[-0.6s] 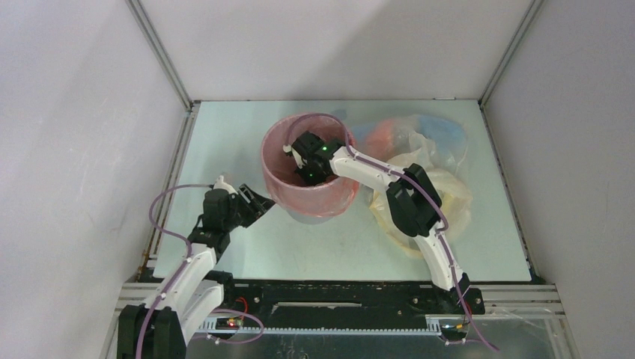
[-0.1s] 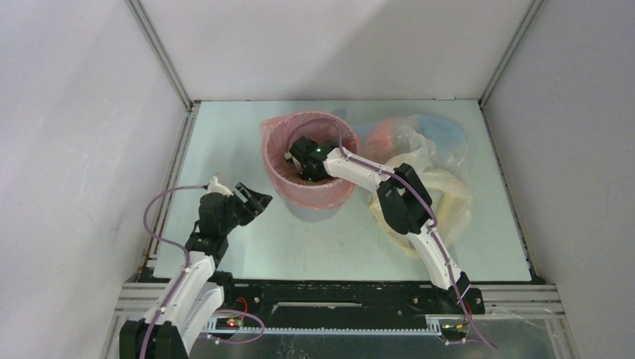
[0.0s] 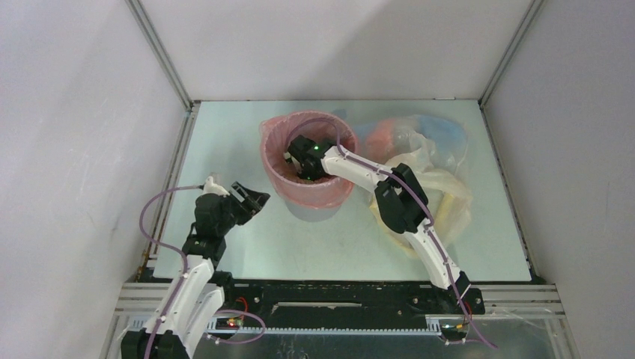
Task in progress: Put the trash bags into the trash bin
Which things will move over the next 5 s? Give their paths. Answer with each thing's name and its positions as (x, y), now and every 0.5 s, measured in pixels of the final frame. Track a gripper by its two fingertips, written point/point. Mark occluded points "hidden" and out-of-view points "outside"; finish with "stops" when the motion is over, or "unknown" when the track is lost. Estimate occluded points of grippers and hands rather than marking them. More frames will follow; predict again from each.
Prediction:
pink trash bag: (308, 159) (308, 159) (308, 159) (308, 159) (308, 159) (309, 158) (305, 148) (301, 134) (298, 124) stops
gray trash bin: (309, 165) (309, 165) (309, 165) (309, 164) (309, 164) (309, 164) (305, 154) (301, 141) (298, 131) stops
robot's left gripper: (255, 205)/(267, 195) (243, 191)/(253, 179) (238, 157)/(243, 145) (244, 145)/(248, 131) (265, 146)/(269, 133) (268, 156)/(274, 142) (266, 177)/(274, 160) (250, 183)/(261, 166) (244, 186)/(257, 169) (246, 185)/(260, 170) (238, 179)/(254, 166)
robot's right gripper: (320, 200)/(320, 200) (317, 194)/(317, 194) (310, 178)/(310, 178) (309, 163)/(315, 159) (319, 159)/(334, 148) (344, 134)/(368, 128) (339, 143)/(356, 139) (332, 125)/(337, 124) (330, 95)/(351, 95) (337, 100)/(364, 97) (374, 146)/(401, 139)

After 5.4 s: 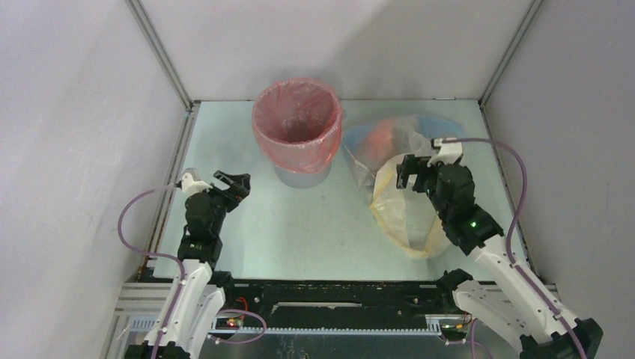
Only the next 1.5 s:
robot's left gripper: (230, 189)/(246, 175) (212, 191)/(233, 177) (206, 183)/(232, 174) (204, 180)/(230, 173)
robot's right gripper: (399, 165)/(429, 163) (415, 181)/(444, 182) (421, 183)/(449, 184) (417, 175)/(445, 174)

